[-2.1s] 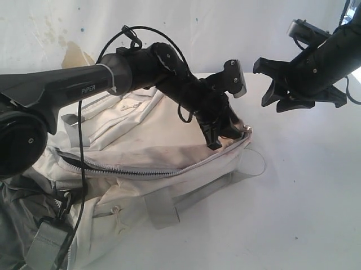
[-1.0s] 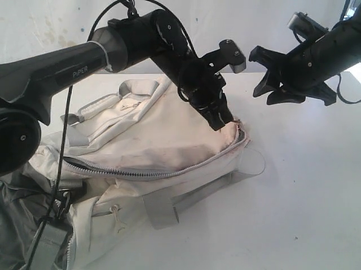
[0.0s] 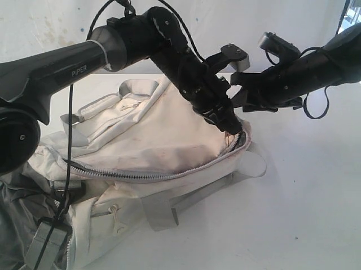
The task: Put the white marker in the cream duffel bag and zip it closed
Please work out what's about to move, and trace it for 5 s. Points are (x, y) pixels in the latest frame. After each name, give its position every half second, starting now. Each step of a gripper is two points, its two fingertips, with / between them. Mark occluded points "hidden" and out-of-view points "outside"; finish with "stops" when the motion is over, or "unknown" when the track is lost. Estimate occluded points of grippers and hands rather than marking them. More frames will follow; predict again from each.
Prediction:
robot's left gripper: (240, 131)/(241, 132) (237, 132)/(237, 133) (241, 132)/(242, 132) (247, 134)/(247, 134) (249, 113)/(249, 114) (243, 108)/(244, 109) (223, 124)/(224, 125) (196, 136)/(196, 137) (165, 147)/(166, 148) (125, 176)/(125, 178) (69, 206)/(69, 208)
robot's right gripper: (231, 105)/(243, 109) (231, 116)/(243, 119) (228, 120)/(239, 123) (232, 123)/(234, 123) (232, 116)/(234, 116) (233, 114)/(235, 114) stops

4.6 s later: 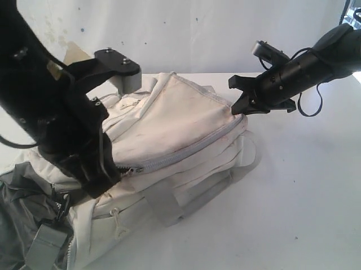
robot's left gripper: (115, 183)/(115, 184) (64, 209)/(64, 210) (44, 192)/(44, 193) (50, 162)/(51, 163) (67, 139)/(68, 139) (79, 124)/(81, 125) (86, 130)/(87, 131) (86, 127)/(88, 128) (78, 155)/(80, 155) (68, 151)/(70, 152) (68, 152)/(69, 152)
robot's right gripper: (234, 113)/(235, 113) (234, 113)/(235, 114) (234, 115)/(236, 116) (238, 119)/(240, 119) (241, 116)/(242, 116) (231, 100)/(254, 102) (218, 106)/(231, 97) (188, 138)/(198, 115) (150, 157)/(160, 130) (117, 183)/(127, 153) (112, 189)/(121, 160)

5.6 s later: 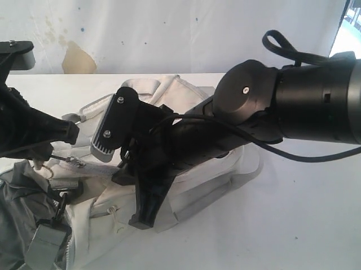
cream duffel bag: (122, 167) (120, 164) (119, 160) (119, 159) (120, 161) (120, 162) stops
robot's left gripper: (45, 155)/(46, 155) (13, 117)/(14, 117) (0, 95)/(2, 95) outside/(1, 95) outside/(26, 99) outside/(18, 87) outside/(22, 86) outside/(17, 90) outside outside outside
robot's right gripper: (116, 180)/(117, 177) (117, 179)/(118, 175) (120, 166)/(122, 163) (122, 156)/(124, 153) (119, 181)/(130, 160) (95, 142)/(121, 132) (105, 179)/(144, 163) (169, 134)/(189, 131) (284, 112)/(284, 112) (341, 110)/(341, 110) (349, 113)/(349, 113)

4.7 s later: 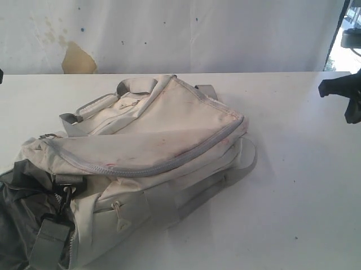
robot's right gripper: (346, 120)/(346, 120) (354, 103)/(354, 103) outside outside outside outside outside outside outside outside outside

